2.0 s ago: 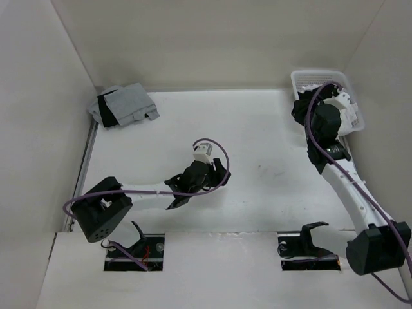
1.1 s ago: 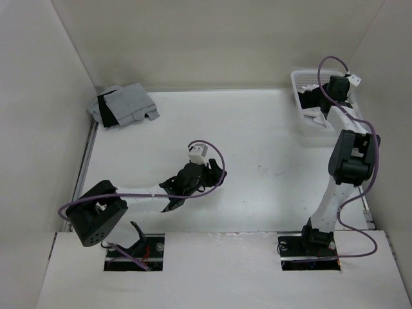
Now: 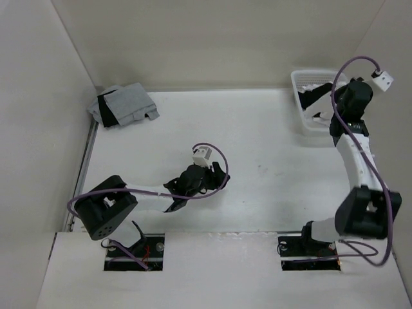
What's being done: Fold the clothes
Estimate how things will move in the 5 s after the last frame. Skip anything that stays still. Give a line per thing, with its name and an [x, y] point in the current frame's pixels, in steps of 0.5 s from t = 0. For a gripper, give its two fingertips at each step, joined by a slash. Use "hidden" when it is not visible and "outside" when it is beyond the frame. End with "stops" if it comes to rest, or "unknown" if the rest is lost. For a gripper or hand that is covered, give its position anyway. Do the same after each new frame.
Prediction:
white tank top: [324, 107] [271, 138] [226, 164] [225, 162] [225, 161] [225, 161] [225, 161] [225, 160] [225, 160] [224, 160] [220, 168]
robot's left gripper: [219, 174]/[229, 176] [192, 155]/[201, 154] [170, 166]/[179, 162] [191, 195]/[199, 194] [187, 194]/[195, 193] [193, 205]/[202, 206] [204, 213]/[215, 214] [218, 215]/[227, 217] [223, 216]/[227, 216] [224, 216]/[226, 216] [181, 180]/[183, 180]
robot's right gripper: [344, 86]/[344, 86] [301, 69]/[301, 69] [240, 116]/[242, 117] [230, 174]/[230, 174] [227, 215]/[231, 214] [230, 220]/[231, 219] [232, 219]/[232, 219] [237, 201]/[237, 201] [239, 191]/[239, 191] [243, 185]/[243, 185] [244, 175]/[244, 175]

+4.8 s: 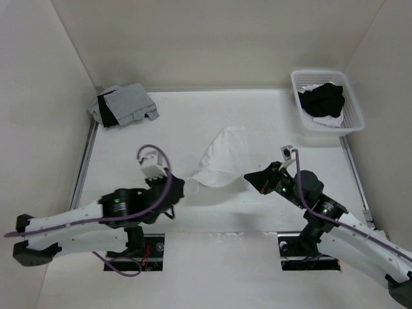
white tank top: [223, 160] [215, 181] [203, 186] [208, 160] [211, 126] [213, 143] [214, 161] [221, 150] [223, 145] stops
robot's left gripper: [181, 180]/[183, 180] [145, 120]/[147, 120] [161, 122]/[164, 122] [170, 106]/[172, 106] [175, 87]/[177, 87] [138, 80]/[140, 80] [162, 90]/[164, 90] [175, 103]/[183, 100] [174, 164]/[178, 163] [178, 166]/[185, 165] [178, 171]/[183, 169]
robot's right gripper: [244, 174]/[244, 174] [286, 133]/[286, 133] [248, 124]/[248, 124] [246, 103]/[246, 103] [255, 97]/[255, 97] [288, 106]/[288, 106] [265, 90]/[265, 90] [255, 95]/[259, 96] [248, 136]/[248, 136] [255, 167]/[255, 167] [256, 172]/[256, 172]

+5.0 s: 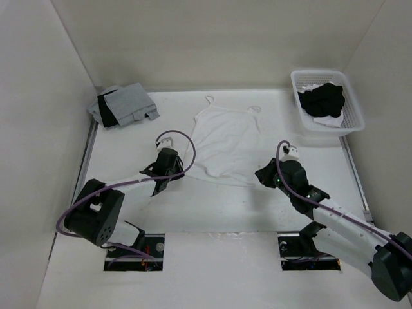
white tank top: [223, 145] [223, 147] [222, 147] [222, 147] [215, 150] [208, 163] [211, 141] [213, 125] [212, 139] [209, 163] [209, 151]
robot's left gripper: [178, 170]/[182, 169] [178, 169]/[180, 168] [179, 174]/[181, 173] [180, 173]/[181, 173] [161, 140]/[162, 139] [140, 111]/[142, 111] [159, 106]/[160, 104] [161, 99]/[162, 98] [168, 177]/[169, 176] [165, 175]/[166, 174] [165, 125]/[166, 123]
robot's right gripper: [256, 172]/[256, 172] [260, 180]/[263, 182] [255, 182]/[258, 184] [255, 181]/[255, 181] [273, 146]/[273, 146] [279, 131]/[279, 131] [257, 105]/[257, 105] [265, 105]/[265, 105] [250, 195]/[250, 195] [251, 184]/[251, 184] [252, 127]/[252, 127]

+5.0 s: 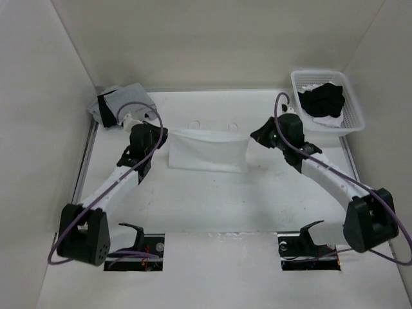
white tank top: [209, 150] [211, 143] [212, 140] [212, 140] [212, 140] [212, 140] [210, 150] [205, 181] [209, 178] [209, 172] [210, 174]
robot's left gripper: [164, 130]/[166, 128] [167, 117]/[170, 112] [166, 153]/[171, 149] [171, 158]/[176, 152] [172, 156]/[174, 154] [172, 155]/[174, 154] [167, 145]/[168, 144] [162, 150]/[163, 149] [175, 145]/[176, 144] [170, 151]/[172, 150] [167, 166]/[168, 165]
robot's right gripper: [252, 134]/[252, 134] [248, 115]/[250, 117] [249, 151]/[249, 151] [248, 162]/[253, 164] [249, 160]/[253, 163] [247, 160]/[247, 160] [251, 154]/[251, 154] [258, 167]/[258, 167] [254, 148]/[254, 148] [252, 165]/[252, 165] [249, 185]/[249, 185]

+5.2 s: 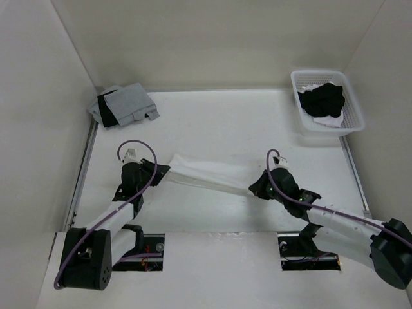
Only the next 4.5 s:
white tank top: [210, 175] [210, 178] [210, 178] [228, 178] [218, 177] [214, 176] stops
robot's left gripper: [167, 167]/[168, 166] [158, 173]/[160, 169] [171, 173]/[174, 170] [191, 172]/[195, 170] [190, 168]/[193, 167] [175, 167]/[178, 165] [201, 172]/[205, 171] [198, 178]/[202, 177] [192, 169]/[196, 167] [155, 172]/[163, 167]
robot's right gripper: [249, 187]/[249, 187] [247, 187]/[253, 190] [245, 184]/[245, 184] [264, 174]/[264, 174] [231, 164]/[231, 164] [202, 169]/[205, 169] [214, 164]/[214, 164] [201, 160]/[201, 160] [201, 145]/[201, 145] [248, 137]/[252, 139]

